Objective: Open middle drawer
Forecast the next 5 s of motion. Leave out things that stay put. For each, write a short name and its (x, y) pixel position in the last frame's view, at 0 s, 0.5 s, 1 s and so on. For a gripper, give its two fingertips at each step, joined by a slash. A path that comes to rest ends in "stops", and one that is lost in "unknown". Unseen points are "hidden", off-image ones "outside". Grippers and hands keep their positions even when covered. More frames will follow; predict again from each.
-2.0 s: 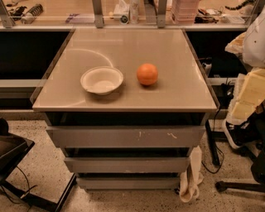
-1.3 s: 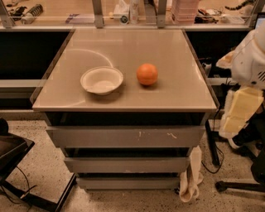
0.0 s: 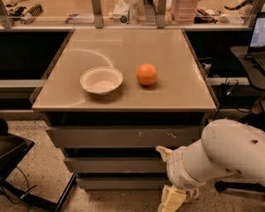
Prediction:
robot gripper: (157, 148)/(162, 210) (158, 146)/(162, 210) (160, 139)/(157, 206) (166, 144)/(161, 209) (172, 150)/(166, 210) (172, 153)/(165, 210) (173, 155)/(164, 210) (171, 160)/(163, 210) (173, 159)/(163, 210) (172, 158)/(163, 210) (171, 154)/(161, 205)

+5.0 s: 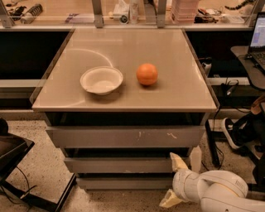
robot gripper: (171, 154)/(161, 205) (168, 154)/(158, 204) (158, 152)/(147, 200) (157, 156)/(145, 202) (157, 152)/(145, 196) (159, 147)/(146, 185) (161, 142)/(148, 177) (159, 144)/(147, 174) (155, 148)/(148, 167) (153, 152)/(147, 166) (153, 154)/(149, 167)

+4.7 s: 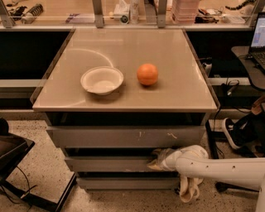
gray drawer: (127, 161) (127, 163) (127, 163) (127, 162) (127, 163) (127, 165) (127, 167) (127, 167) (127, 168) (127, 170) (127, 171)
robot gripper: (152, 152)/(147, 166) (154, 155)/(149, 168) (155, 155)/(150, 168) (156, 156)/(153, 167) (157, 158)/(154, 169) (156, 161)/(154, 172) (157, 164)/(155, 175) (157, 164)/(155, 174) (158, 166)/(155, 177) (158, 169)/(156, 180) (159, 171)/(156, 183)

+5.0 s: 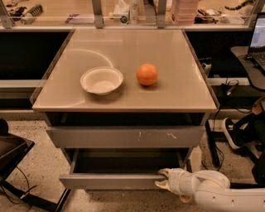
gray drawer: (127, 171) (127, 173) (127, 175) (127, 176) (127, 178) (127, 180) (127, 182) (127, 184) (126, 187) stops
robot gripper: (159, 171)/(156, 183) (160, 178)/(157, 189) (160, 181)/(158, 192) (161, 183)/(158, 194) (161, 186)/(159, 197) (162, 189)/(159, 201) (162, 193)/(159, 205) (162, 198)/(159, 208) (162, 204)/(159, 210) (161, 208)/(159, 210) (161, 208)/(159, 210)

